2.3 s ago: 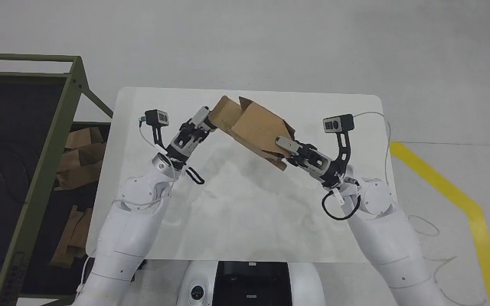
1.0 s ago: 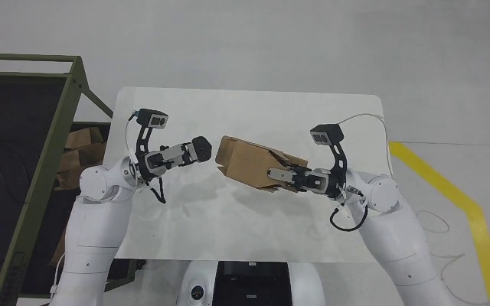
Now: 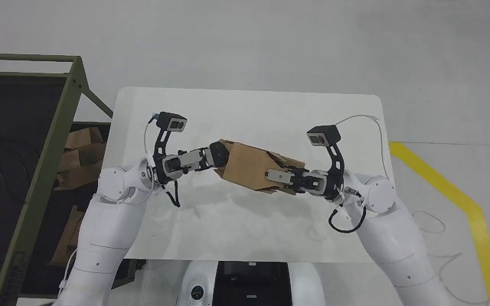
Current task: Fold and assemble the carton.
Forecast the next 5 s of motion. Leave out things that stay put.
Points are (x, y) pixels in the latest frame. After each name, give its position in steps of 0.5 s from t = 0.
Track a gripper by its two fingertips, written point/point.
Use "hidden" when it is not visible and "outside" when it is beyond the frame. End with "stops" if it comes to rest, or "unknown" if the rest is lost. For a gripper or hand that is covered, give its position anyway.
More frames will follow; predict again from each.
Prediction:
brown cardboard carton: (256, 167) (255, 171) (253, 175) (251, 175) (246, 177) (245, 179) (246, 180) (242, 180) (235, 172) (232, 167) (232, 166)
robot's left gripper: (228, 152)/(198, 155) (231, 166)/(199, 167) (237, 173)/(206, 175) (243, 176)/(216, 179) (242, 175)/(233, 176) (239, 177)/(237, 178) (241, 181)/(235, 182) (239, 182)/(238, 182) (235, 176)/(234, 176) (227, 167)/(227, 167) (229, 167)/(229, 167)
robot's right gripper: (265, 173)/(265, 173) (264, 179)/(264, 178) (263, 179)/(263, 179) (260, 178)/(259, 178) (256, 182)/(256, 182) (256, 182)/(255, 182) (257, 183)/(257, 183) (258, 185)/(258, 185) (279, 181)/(260, 176) (332, 190)/(283, 165) (327, 208)/(275, 168)

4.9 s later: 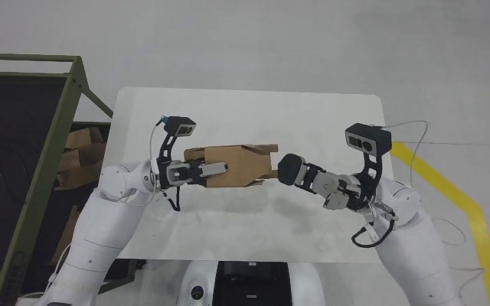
robot's right gripper: (331, 205)/(278, 166) (309, 201)/(266, 167) (300, 197)/(261, 167) (293, 195)/(255, 167) (315, 193)/(272, 158) (319, 181)/(277, 156) (319, 177)/(270, 160) (343, 193)/(274, 168) (292, 219)/(246, 175) (257, 218)/(236, 164) (257, 212)/(238, 160)

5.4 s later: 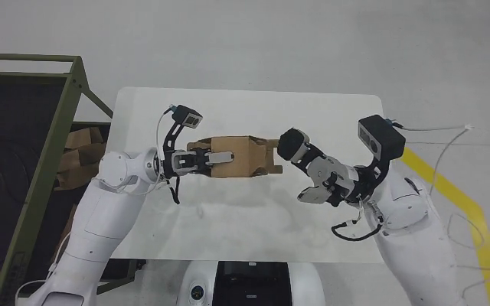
brown cardboard carton: (234, 156) (237, 154) (238, 156) (238, 159) (238, 162) (238, 164) (238, 164) (237, 165) (237, 166) (237, 167) (237, 161)
robot's right gripper: (303, 200)/(278, 140) (316, 190)/(294, 133) (288, 207)/(293, 140) (267, 214)/(284, 144) (257, 197)/(278, 139) (257, 183)/(270, 148) (256, 177)/(264, 153) (249, 177)/(256, 155) (241, 178)/(247, 157) (238, 181)/(246, 156) (247, 178)/(257, 149)

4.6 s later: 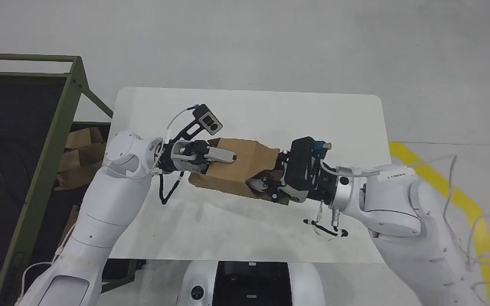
brown cardboard carton: (237, 168) (237, 158) (240, 152) (241, 153) (241, 155) (242, 156) (243, 158) (242, 158) (239, 157) (236, 158) (233, 160)
robot's right gripper: (238, 182)/(246, 156) (251, 176)/(262, 146) (282, 168)/(304, 125) (281, 173)/(309, 121) (275, 169)/(303, 125) (275, 166)/(299, 133) (274, 162)/(293, 132) (269, 162)/(285, 136) (264, 156)/(271, 143) (262, 163)/(267, 150) (259, 169)/(262, 157)

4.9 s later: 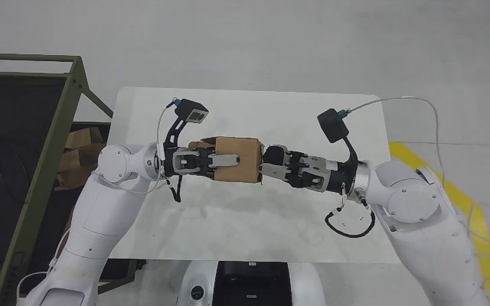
robot's right gripper: (260, 170)/(263, 157) (258, 167)/(260, 160) (254, 166)/(256, 160) (251, 164)/(252, 159) (246, 165)/(247, 160) (256, 161)/(257, 156) (269, 158)/(269, 156) (280, 151)/(281, 147) (264, 163)/(265, 159) (253, 161)/(254, 157) (246, 162)/(247, 158)

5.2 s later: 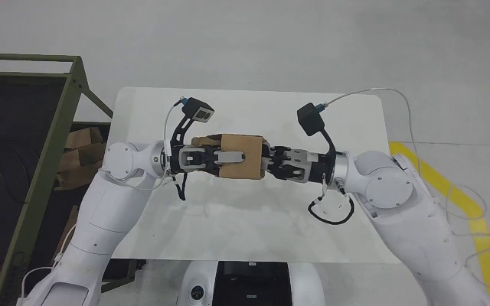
robot's left gripper: (246, 157)/(245, 157) (245, 156)/(244, 156) (242, 155)/(242, 155) (241, 152)/(240, 152) (237, 147)/(237, 147) (239, 147)/(239, 147) (241, 150)/(240, 150) (242, 153)/(242, 153) (242, 154)/(242, 154) (240, 150)/(240, 150) (238, 148)/(238, 148)
robot's right gripper: (246, 159)/(247, 157) (244, 160)/(245, 157) (255, 154)/(255, 153) (266, 153)/(266, 151) (275, 162)/(274, 155) (260, 164)/(261, 159) (253, 161)/(254, 157) (246, 162)/(247, 158) (241, 162)/(241, 158) (248, 157)/(248, 156) (265, 150)/(265, 149)

